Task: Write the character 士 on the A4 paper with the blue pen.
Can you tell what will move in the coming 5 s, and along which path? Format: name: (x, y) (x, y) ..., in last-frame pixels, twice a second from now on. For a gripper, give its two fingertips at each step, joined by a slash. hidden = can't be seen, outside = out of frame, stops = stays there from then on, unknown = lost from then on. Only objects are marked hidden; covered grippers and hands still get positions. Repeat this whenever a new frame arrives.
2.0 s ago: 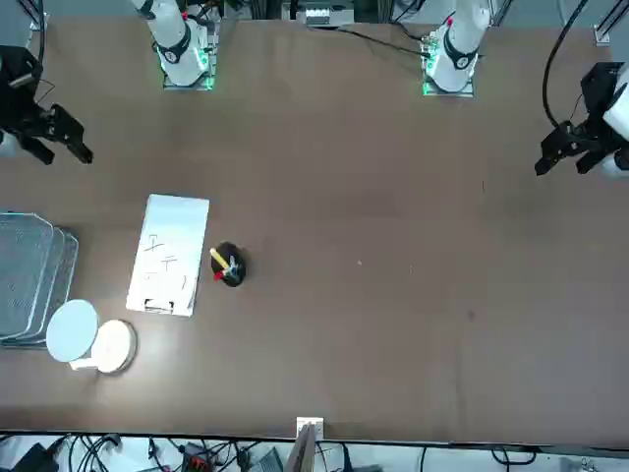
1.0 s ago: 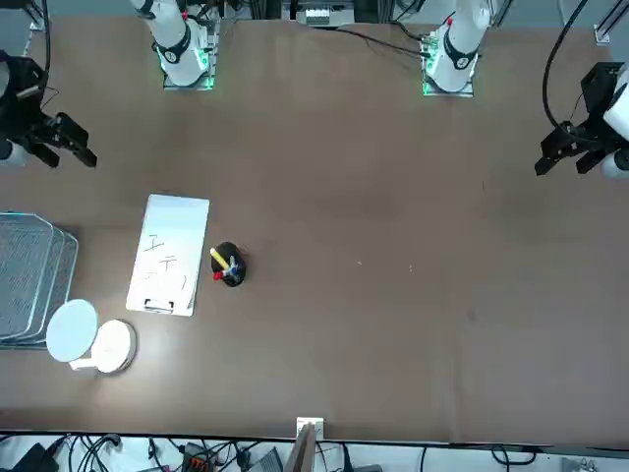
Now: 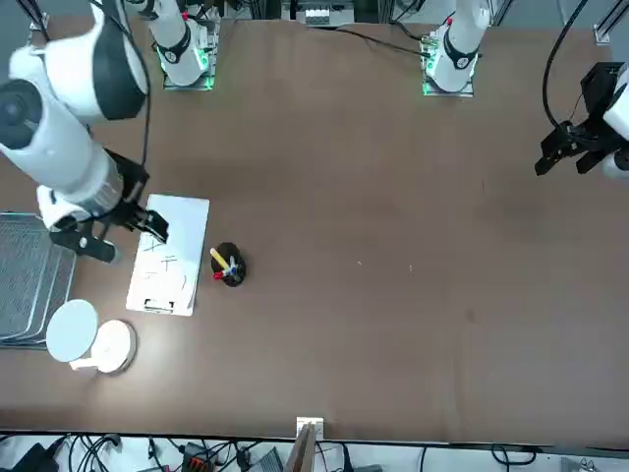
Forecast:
left gripper: (143, 236)/(165, 241) (203, 267)/(218, 268) (228, 273)/(241, 270) (229, 272)/(241, 268) (230, 271)/(242, 266) (231, 270)/(241, 264) (230, 267)/(240, 261) (229, 265)/(239, 259) stops

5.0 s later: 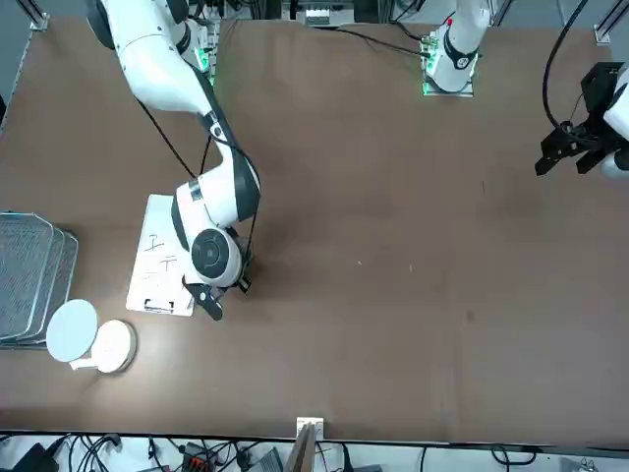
blue pen: hidden hidden hidden hidden (211, 243) (156, 230) (139, 217) (146, 219) (152, 219) (152, 212) (152, 205)
left gripper: (231, 262)/(234, 260) (231, 261)/(234, 259) (229, 259)/(232, 257) (223, 253)/(226, 250) (206, 244)/(212, 240) (152, 230)/(159, 227) (134, 216)/(141, 213) (142, 217)/(149, 215) (148, 217)/(155, 215) (148, 210)/(154, 209) (148, 203)/(155, 202)

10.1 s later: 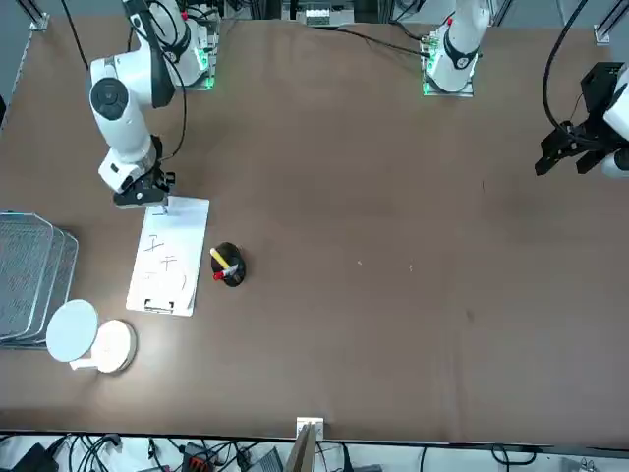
blue pen: (164, 205) (151, 207) (141, 209) (141, 209) (142, 210) (143, 211) (143, 211) (148, 211) (152, 212) (155, 213) (161, 214)
left gripper: (160, 202)/(167, 201) (148, 205)/(155, 204) (137, 206)/(143, 206) (137, 207)/(144, 206) (138, 208)/(145, 207) (139, 209)/(146, 208) (140, 209)/(146, 208) (144, 209)/(151, 208) (149, 210)/(155, 209) (151, 210)/(158, 209) (157, 211)/(164, 210)

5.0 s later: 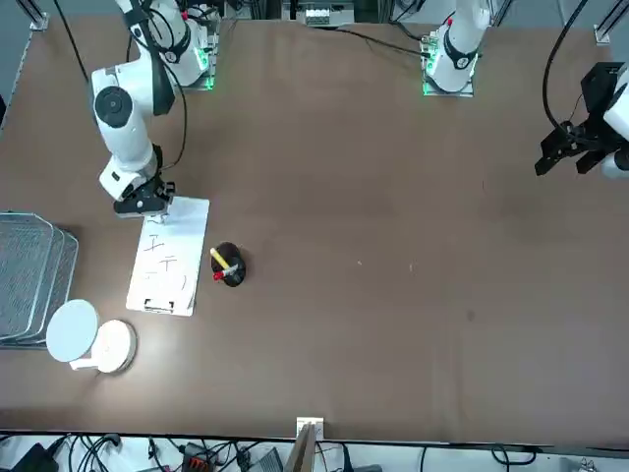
blue pen: (161, 214) (166, 215) (166, 215) (165, 215) (162, 216) (157, 217) (156, 219) (154, 220) (153, 223) stops
left gripper: (157, 211)/(164, 210) (163, 212)/(170, 211) (163, 212)/(170, 211) (162, 212)/(168, 211) (158, 213)/(165, 212) (154, 213)/(161, 212) (152, 215)/(159, 214) (150, 217)/(157, 216) (149, 220)/(156, 219) stops

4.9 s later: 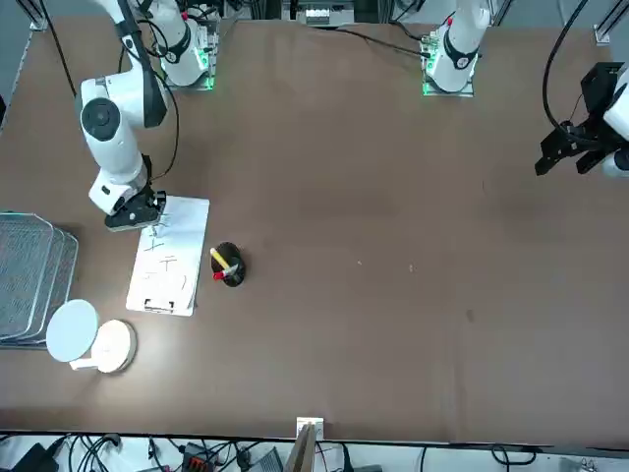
blue pen: (151, 226) (152, 226) (152, 226) (152, 226) (152, 223) (152, 221) (152, 218) (152, 216) stops
left gripper: (147, 223)/(154, 222) (148, 223)/(155, 222) (148, 223)/(155, 222) (148, 223)/(155, 222) (148, 220)/(155, 219) (148, 218)/(155, 217) (148, 216)/(155, 215) (148, 213)/(155, 212) stops

